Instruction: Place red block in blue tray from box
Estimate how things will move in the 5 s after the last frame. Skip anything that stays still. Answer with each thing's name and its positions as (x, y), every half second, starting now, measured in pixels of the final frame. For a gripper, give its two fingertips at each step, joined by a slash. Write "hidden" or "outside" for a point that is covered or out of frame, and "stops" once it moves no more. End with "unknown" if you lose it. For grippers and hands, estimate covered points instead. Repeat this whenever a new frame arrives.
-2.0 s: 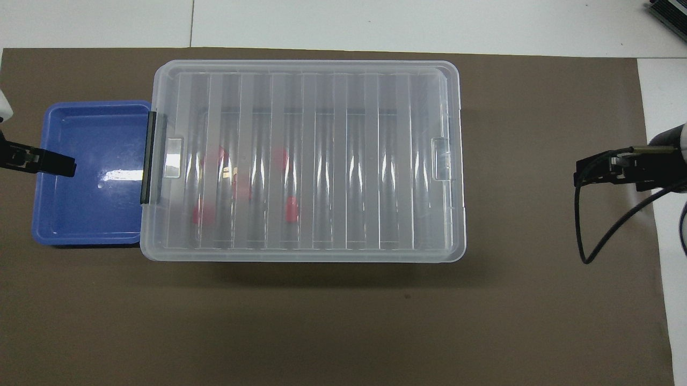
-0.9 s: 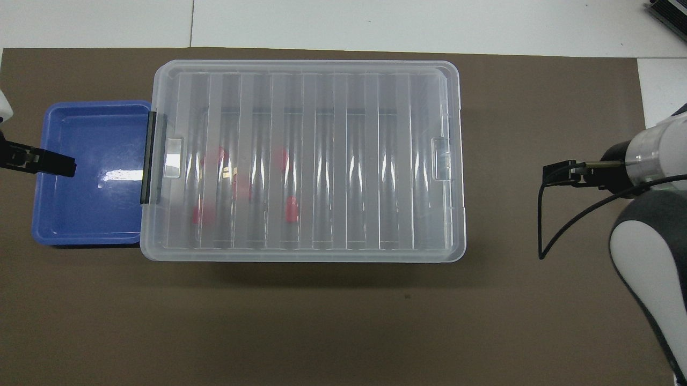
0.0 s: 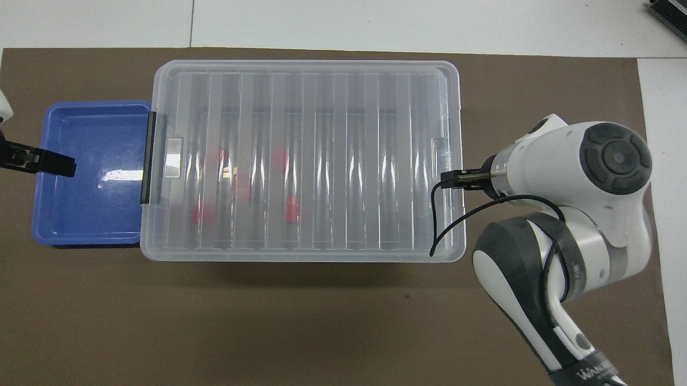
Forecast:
clear plastic lid: (306, 161) (307, 161) (318, 161) (349, 161) (376, 162) (410, 163) (421, 163) (425, 163) stops
robot's left gripper: (66, 168)/(6, 158) (66, 168)/(6, 158) (66, 168)/(6, 158) (66, 168)/(6, 158) (66, 168)/(6, 158) (66, 168)/(6, 158) (68, 177)/(9, 167) (71, 187)/(12, 177) (135, 169)/(75, 170) (238, 155)/(191, 160) (250, 178)/(211, 183)
robot's right gripper: (497, 181)/(451, 181) (504, 184)/(459, 183) (513, 183)/(468, 181) (550, 177)/(506, 179) (582, 175)/(539, 183) (599, 173)/(557, 185) (607, 174)/(565, 186) (611, 174)/(569, 185) (619, 169)/(573, 176) (617, 171)/(566, 169) (644, 168)/(585, 161)

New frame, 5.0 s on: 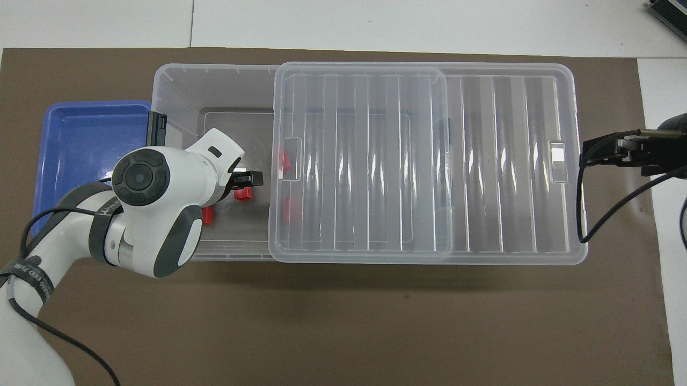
clear plastic lid: (426, 163) (426, 163) (426, 163) (426, 163) (426, 163) (426, 163) (426, 163) (415, 163) (381, 163) (335, 162) (313, 162)
red block: (243, 188) (243, 188) (242, 188) (237, 187) (193, 180) (104, 164) (77, 154) (77, 165) (92, 166) (97, 168) (99, 168)
robot's left gripper: (250, 178)/(211, 183) (264, 180)/(227, 183) (257, 181)/(234, 182) (244, 181)/(230, 182) (189, 171)/(171, 171) (63, 149)/(44, 145) (87, 152)/(71, 149) (93, 162)/(78, 159) (101, 162)/(87, 160) stops
robot's right gripper: (643, 168)/(585, 160) (633, 171)/(574, 164) (630, 175)/(572, 167) (633, 172)/(574, 165) (626, 171)/(577, 165) (602, 159)/(601, 159) (601, 163)/(601, 163) (580, 164)/(580, 164) (542, 167)/(541, 166) (492, 175)/(491, 175) (470, 180)/(470, 180)

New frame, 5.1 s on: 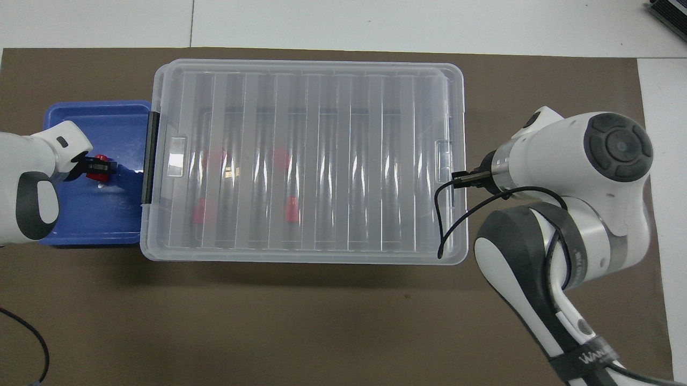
robot's left gripper: (108, 164)/(86, 162) (99, 153)/(68, 148) (93, 142)/(38, 128) (138, 164)/(80, 149) (160, 160)/(103, 144) (185, 154)/(130, 138) (191, 153)/(139, 138) (184, 151)/(131, 138) (176, 148)/(121, 142) (136, 150)/(80, 145) (104, 157)/(47, 153)
robot's right gripper: (469, 180)/(469, 180) (465, 178)/(464, 178) (483, 179)/(482, 179) (558, 169)/(527, 167) (635, 162)/(577, 158) (644, 187)/(584, 184) (640, 195)/(579, 192) (641, 190)/(580, 187) (641, 193)/(580, 190) stops

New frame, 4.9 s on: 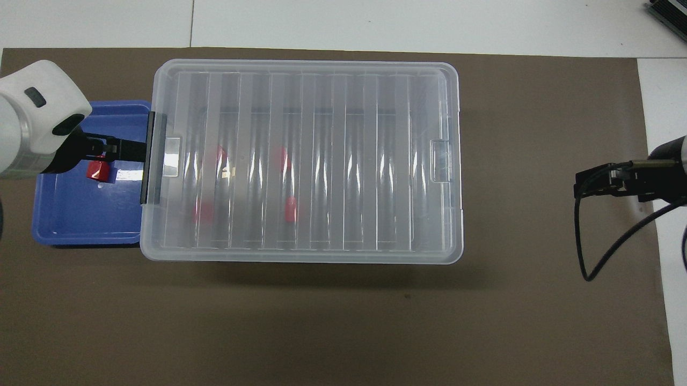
robot's left gripper: (117, 155)/(60, 151) (76, 168)/(19, 160) (157, 172)/(101, 162) (143, 169)/(86, 161) (136, 162)/(79, 154) (114, 157)/(56, 153) stops

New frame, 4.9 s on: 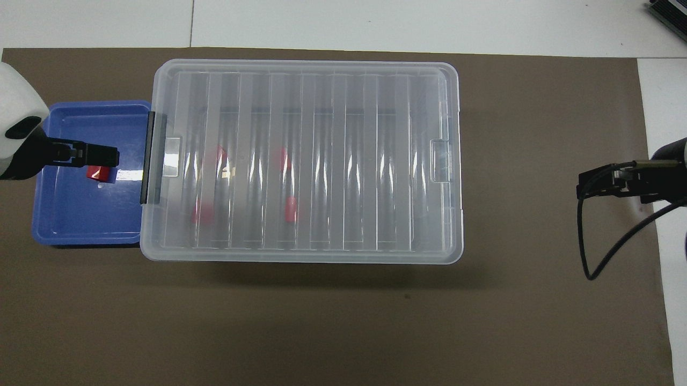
robot's left gripper: (111, 156)/(53, 152) (112, 156)/(55, 152) (112, 156)/(55, 152) (112, 156)/(54, 152) (112, 156)/(54, 152) (107, 155)/(49, 151) (86, 156)/(25, 153) (80, 159)/(16, 156) stops

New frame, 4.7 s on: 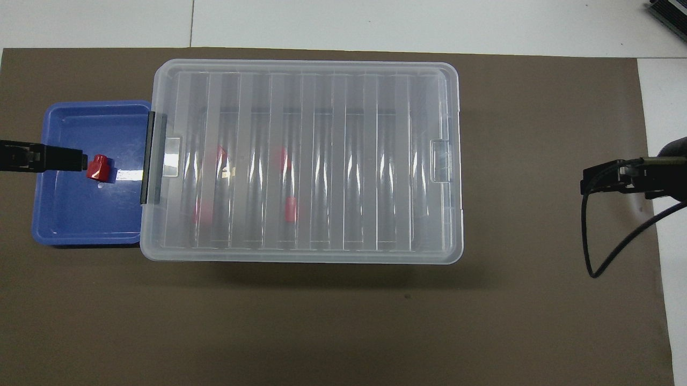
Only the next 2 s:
robot's left gripper: (78, 160)/(15, 158) (75, 161)/(11, 159) (68, 179)/(5, 179) (67, 198)/(3, 198) (64, 199)/outside

